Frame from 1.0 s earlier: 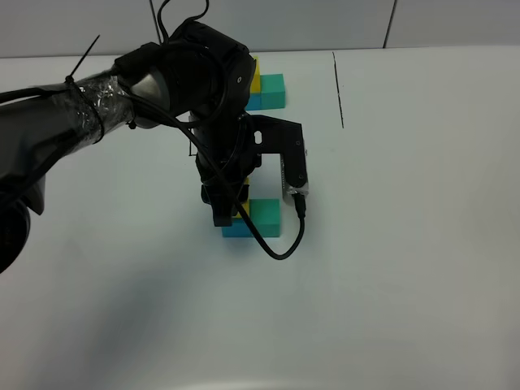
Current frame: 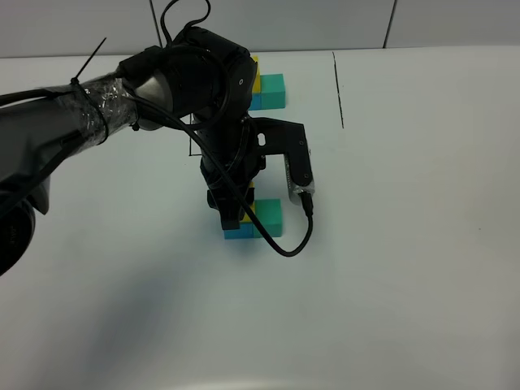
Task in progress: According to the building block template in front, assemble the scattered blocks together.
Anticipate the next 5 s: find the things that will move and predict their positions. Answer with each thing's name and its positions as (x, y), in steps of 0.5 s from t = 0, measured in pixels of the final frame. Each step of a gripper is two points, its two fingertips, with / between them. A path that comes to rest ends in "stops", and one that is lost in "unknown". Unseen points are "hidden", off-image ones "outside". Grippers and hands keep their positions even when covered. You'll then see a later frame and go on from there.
black robot gripper: (232, 226)/(236, 197) (231, 226)/(235, 197) (230, 226)/(234, 197) (230, 226)/(234, 197) (224, 230)/(229, 197) (222, 235)/(226, 187) (190, 181)/(196, 139) (157, 124)/(165, 90) (116, 102)/(117, 62) outside outside

